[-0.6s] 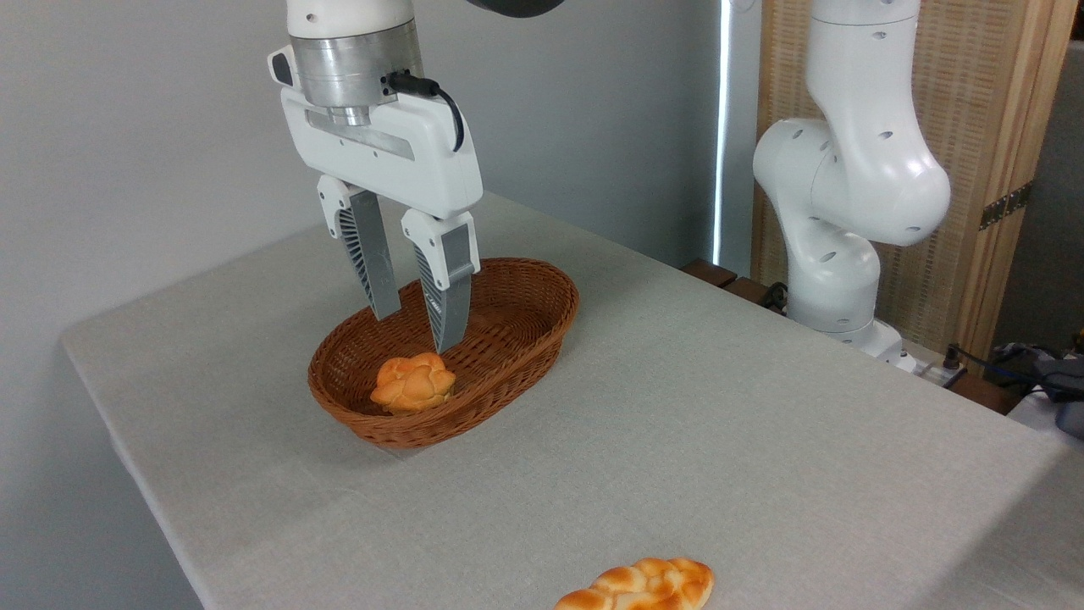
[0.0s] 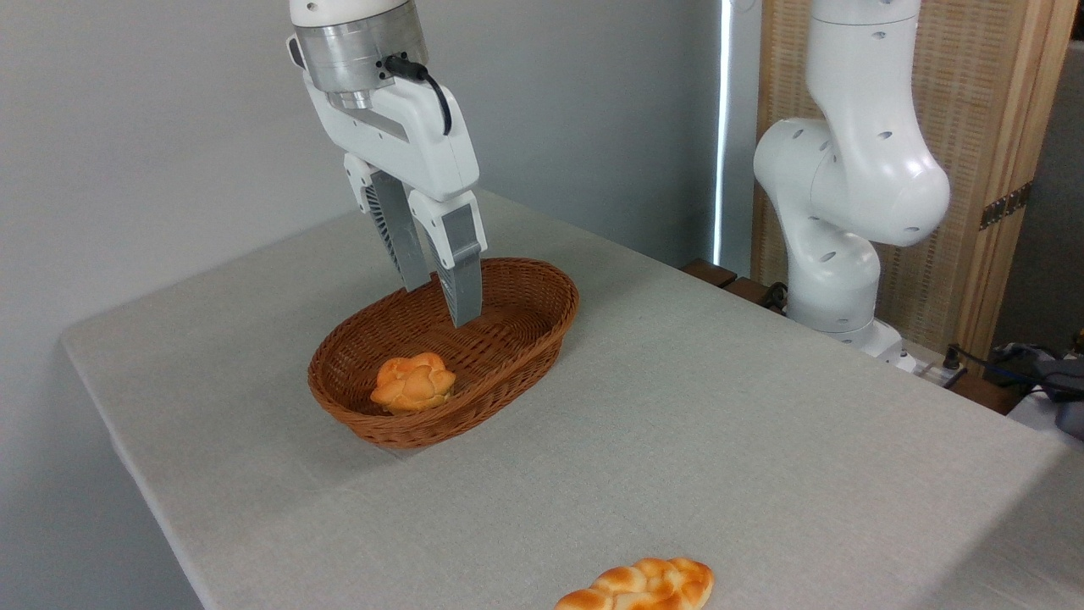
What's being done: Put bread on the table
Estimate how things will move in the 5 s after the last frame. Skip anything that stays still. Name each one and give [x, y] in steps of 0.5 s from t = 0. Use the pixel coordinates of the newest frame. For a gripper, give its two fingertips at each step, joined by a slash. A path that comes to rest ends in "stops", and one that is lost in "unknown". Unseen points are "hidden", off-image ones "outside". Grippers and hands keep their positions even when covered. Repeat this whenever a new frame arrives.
robot gripper: [417, 288]/[466, 322] [417, 288]/[466, 322] [416, 288]/[465, 322] [406, 287]/[456, 322] [371, 291]/[423, 331] [362, 332]/[413, 366] [377, 351]/[422, 385] [387, 366]/[428, 398] [394, 373]/[427, 402] [383, 359]/[415, 387] [403, 372]/[446, 401]

